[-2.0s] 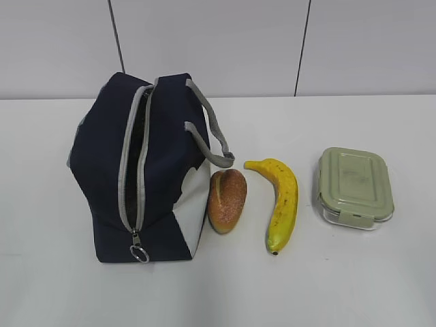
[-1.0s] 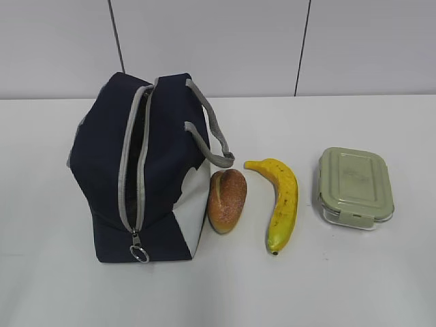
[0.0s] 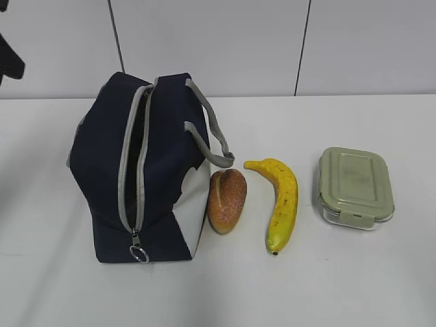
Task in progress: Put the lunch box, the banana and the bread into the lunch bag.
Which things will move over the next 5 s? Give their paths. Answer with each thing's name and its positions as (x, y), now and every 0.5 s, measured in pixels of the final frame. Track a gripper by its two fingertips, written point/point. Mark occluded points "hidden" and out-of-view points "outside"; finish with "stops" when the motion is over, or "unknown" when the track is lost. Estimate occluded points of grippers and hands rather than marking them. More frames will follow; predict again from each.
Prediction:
robot's left gripper: (1, 79)/(19, 72) (74, 81)/(103, 72) (90, 109)/(118, 102) (102, 111)/(110, 109) (103, 112)/(103, 111) (108, 111)/(109, 111) stops
robot's right gripper: outside outside outside outside outside outside outside (423, 232)/outside (389, 181)/(421, 196) (400, 165)/(422, 190) (397, 159)/(417, 185)

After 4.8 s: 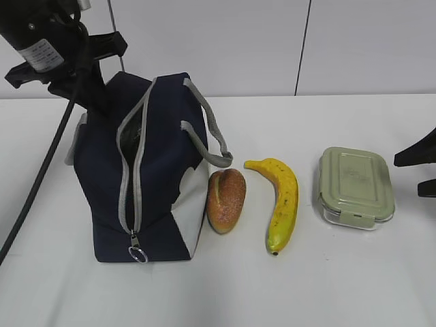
navy lunch bag: (146, 169) (146, 169) (146, 169) (146, 169) (146, 169) (146, 169) (147, 168) (147, 168) (149, 168) (152, 168) (157, 167)
green-lidded lunch box: (356, 188) (356, 188) (356, 188) (356, 188) (349, 186) (334, 161) (318, 136) (272, 104) (203, 92) (164, 106) (176, 136)
brown bread roll: (227, 200) (227, 200) (227, 200) (227, 200) (227, 200) (227, 200) (227, 200) (227, 200) (228, 201) (233, 201) (240, 201)
robot's left gripper: (108, 111)/(108, 111) (107, 111)/(108, 111) (107, 111)/(107, 111) (107, 111)/(107, 111) (107, 111)/(107, 111) (107, 111)/(107, 111) (107, 111)/(107, 111) (112, 110)/(113, 110) (118, 107)/(118, 107) (120, 106)/(120, 106) (123, 105)/(123, 105)
robot's right gripper: (398, 162)/(418, 188) (387, 176)/(404, 199) (376, 176)/(390, 202) (364, 180)/(377, 204) (365, 183)/(373, 198) (366, 174)/(374, 189) (366, 150)/(372, 167) (296, 98)/(304, 117) (224, 51)/(234, 75) (180, 95)/(193, 117) (200, 133)/(216, 147)

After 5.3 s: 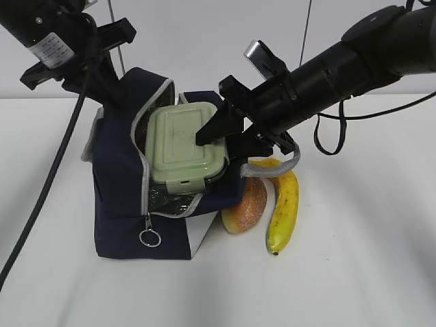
green-lidded lunch box: (187, 148) (173, 146) (164, 151) (158, 161) (157, 167) (157, 172) (158, 179) stops
robot's right gripper: (203, 138)/(220, 152) (186, 132)/(203, 147) (178, 141)/(194, 155) (168, 157)/(183, 170) (171, 165)/(188, 178) (162, 162)/(185, 179) (153, 109)/(172, 128) (192, 70)/(218, 82) (242, 75)/(272, 81) (283, 147)/(314, 152) (296, 167)/(327, 168)

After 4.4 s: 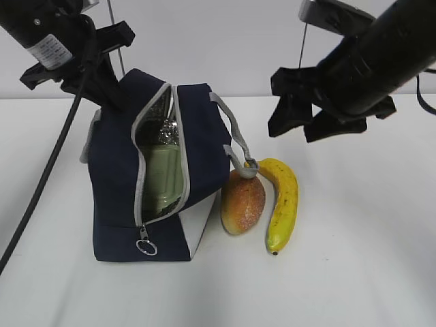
yellow banana: (281, 201) (281, 201) (281, 201) (281, 201) (280, 203) (281, 205) (289, 192) (291, 115) (201, 84) (167, 114) (197, 146)
robot's right gripper: (273, 130)/(303, 135) (298, 164)/(329, 165) (278, 198)/(320, 202) (267, 192)/(301, 198) (271, 192)/(299, 196) (277, 192)/(298, 195) (287, 191)/(304, 191) (303, 94)/(322, 93) (200, 68)/(217, 80) (169, 108)/(184, 120) (204, 140)/(221, 145)

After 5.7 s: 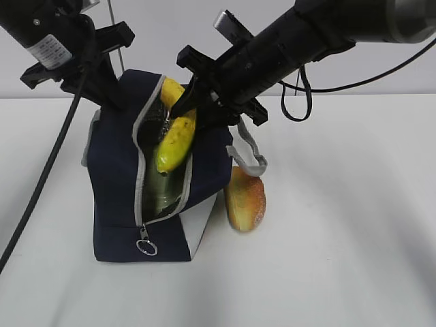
yellow banana: (173, 122) (164, 146) (161, 154) stops
brown bread roll: (244, 199) (244, 199) (244, 199) (244, 199) (244, 199) (244, 199) (244, 199) (242, 200) (273, 187) (302, 151) (250, 109)
robot's right gripper: (178, 111)/(194, 122) (164, 103)/(190, 121) (193, 96)/(221, 113) (238, 120)/(269, 130) (274, 182)/(302, 187) (248, 198)/(284, 206) (234, 189)/(268, 197) (228, 191)/(256, 198) (248, 187)/(274, 187) (314, 152)/(345, 147) (232, 82)/(260, 95)

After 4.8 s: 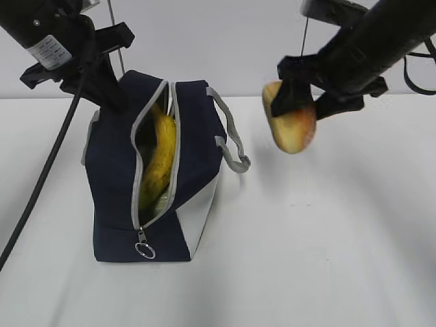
navy lunch bag: (152, 167) (152, 167) (155, 167) (157, 168) (156, 167) (154, 167) (154, 167) (163, 165) (193, 154) (233, 140) (244, 140)
yellow banana: (158, 154) (158, 154) (157, 159) (157, 163) (161, 159) (162, 155) (162, 155) (169, 156) (198, 153) (237, 146) (246, 135)
brown bread roll: (290, 117) (190, 96) (175, 128) (166, 142) (161, 154) (146, 159) (142, 159) hidden hidden hidden (243, 138)
robot's left gripper: (122, 107)/(122, 107) (122, 107)/(122, 107) (123, 107)/(123, 107) (123, 107)/(123, 107) (123, 107)/(123, 107) (123, 107)/(123, 107) (123, 107)/(123, 107) (128, 105)/(128, 105) (197, 97)/(197, 97) (214, 90)/(214, 90) (222, 81)/(222, 81)
robot's right gripper: (281, 114)/(312, 118) (176, 77)/(207, 94) (166, 120)/(194, 136) (155, 129)/(185, 147) (148, 124)/(184, 144) (190, 97)/(224, 110) (203, 120)/(234, 129) (214, 133)/(214, 133) (255, 100)/(255, 100) (272, 91)/(272, 91) (278, 88)/(279, 88)

